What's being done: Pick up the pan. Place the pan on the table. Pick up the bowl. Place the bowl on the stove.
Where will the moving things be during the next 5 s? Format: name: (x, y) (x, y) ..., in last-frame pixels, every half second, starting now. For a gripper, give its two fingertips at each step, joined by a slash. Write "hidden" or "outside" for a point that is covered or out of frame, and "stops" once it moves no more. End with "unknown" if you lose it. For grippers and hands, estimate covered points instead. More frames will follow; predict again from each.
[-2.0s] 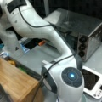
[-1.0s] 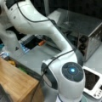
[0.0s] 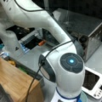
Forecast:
mint green bowl with toy carrot: (75, 98) (76, 95) (81, 87) (87, 80) (92, 74) (94, 71) (94, 71) (93, 73) (93, 75) (92, 76) (92, 76)
gripper: outside outside (73, 94)/(73, 94) (79, 86)/(79, 85) (82, 78)/(83, 78) (85, 75)/(85, 75) (85, 74)/(85, 74) (85, 77)/(86, 77) (85, 79)/(85, 79) (85, 80)/(85, 80) (85, 81)/(85, 81)

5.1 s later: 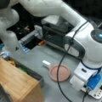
gripper: (84, 82)/(86, 80) (82, 85)/(89, 77) (81, 83)/(90, 73) (80, 78)/(89, 68) (77, 73)/(87, 63) (71, 64)/(81, 54) (62, 55)/(72, 47) (55, 52)/(65, 44) (52, 51)/(62, 43) (48, 50)/(57, 43) (46, 52)/(55, 45)

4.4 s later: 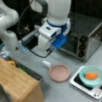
gripper: (49, 50)/(58, 42) (46, 52)/(55, 44) (46, 54)/(55, 47) (46, 58)/(55, 50) (44, 58)/(53, 50) (42, 57)/(50, 50) (42, 58)/(50, 51) (43, 61)/(51, 54) (43, 64)/(51, 57) (43, 65)/(51, 58) (43, 67)/(51, 59)

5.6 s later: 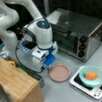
pink pan with white handle: (58, 72) (58, 72) (58, 72) (58, 72) (59, 71) (58, 69) (57, 66) (55, 61) (54, 58) (54, 57) (55, 55)
gripper: (43, 68)/(51, 60) (43, 68)/(51, 61) (44, 69)/(51, 61) (47, 68)/(50, 65) (47, 67)/(49, 65) (47, 66)/(49, 64) (45, 62)/(47, 60) (43, 58)/(45, 56) (42, 55)/(44, 53) (42, 54)/(44, 52) (42, 52)/(44, 51)

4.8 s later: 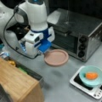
pink pan with white handle: (55, 57) (55, 54) (61, 58) (66, 62) (72, 66) (75, 77) (79, 87) (82, 91) (84, 94) (85, 96) (86, 98)
gripper: (42, 54)/(44, 52) (41, 51)/(44, 49) (42, 50)/(45, 49) (49, 55)/(51, 53) (54, 61)/(56, 59) (57, 70)/(59, 67) (58, 82)/(60, 79) (60, 86)/(63, 83) (64, 89)/(66, 85) (65, 93)/(68, 90) (66, 96)/(68, 92)

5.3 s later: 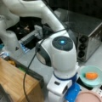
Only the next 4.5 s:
pink pan with white handle: (86, 99) (85, 100) (84, 100) (83, 100) (83, 100) (82, 100) (82, 100) (82, 100) hidden hidden
gripper: (66, 97)/(68, 93) (65, 99)/(67, 95) (65, 100)/(67, 98) outside/(67, 99) outside/(66, 100) outside/(66, 100) outside/(66, 100) outside/(66, 100) outside/(67, 100) outside/(69, 100)

